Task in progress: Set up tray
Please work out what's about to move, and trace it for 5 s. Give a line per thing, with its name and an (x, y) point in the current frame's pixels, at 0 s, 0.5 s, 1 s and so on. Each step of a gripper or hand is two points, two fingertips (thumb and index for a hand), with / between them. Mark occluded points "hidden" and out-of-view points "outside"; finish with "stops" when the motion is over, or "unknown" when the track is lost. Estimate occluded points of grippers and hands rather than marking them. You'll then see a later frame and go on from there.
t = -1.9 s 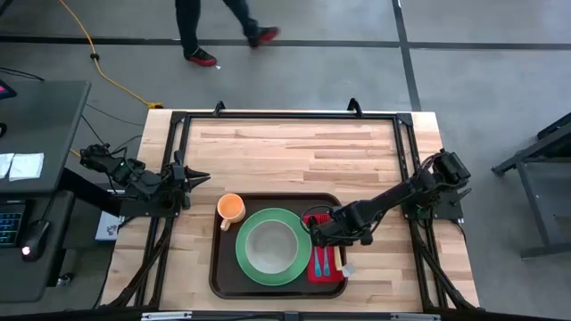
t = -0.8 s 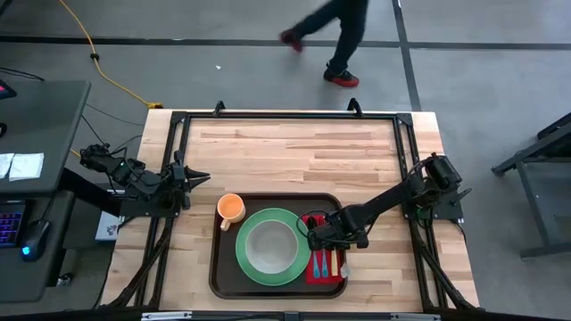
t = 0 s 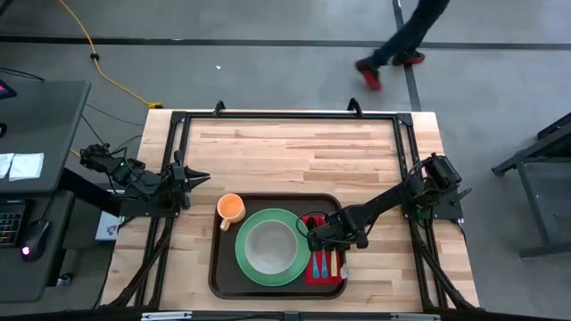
robot's right gripper: (330, 250)/(333, 250) (329, 250)/(333, 250) (328, 251)/(334, 250) (329, 251)/(336, 250) (332, 247)/(338, 247) (332, 238)/(339, 238) (332, 222)/(338, 221) (340, 209)/(345, 207) (346, 186)/(351, 183) (359, 171)/(363, 166) (374, 162)/(378, 158)

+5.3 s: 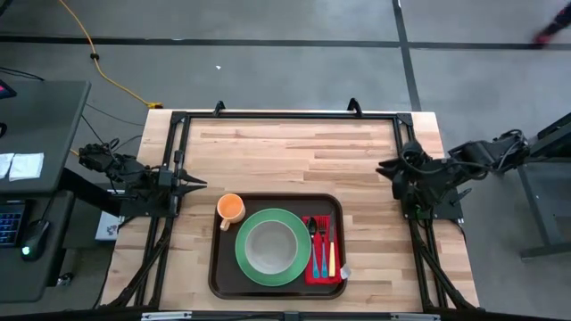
robot's left gripper: (205, 182)/(205, 186) (207, 186)/(206, 190) (209, 188)/(209, 192) (213, 194)/(213, 198) (213, 194)/(213, 198) (217, 194)/(216, 197) (218, 189)/(218, 193) (219, 190)/(219, 194) (220, 191)/(219, 194) (219, 188)/(220, 192) (219, 185)/(219, 189)
robot's right gripper: (376, 168)/(378, 164) (375, 179)/(376, 175) (379, 179)/(379, 176) (376, 182)/(375, 178) (363, 195)/(362, 192) (361, 189)/(361, 185) (360, 188)/(360, 183) (360, 186)/(360, 181) (360, 182)/(361, 177) (361, 178)/(362, 173) (361, 178)/(362, 173)

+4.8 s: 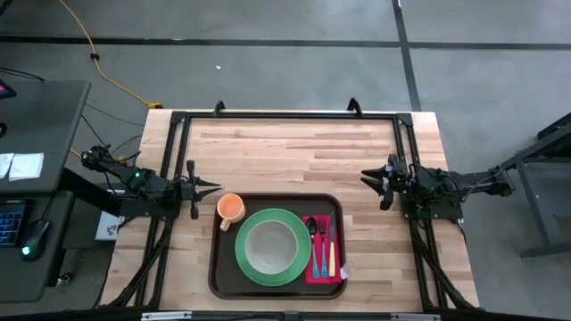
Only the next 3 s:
human hand: outside outside outside (7, 245)/(24, 231) (17, 242)/(30, 227) stops

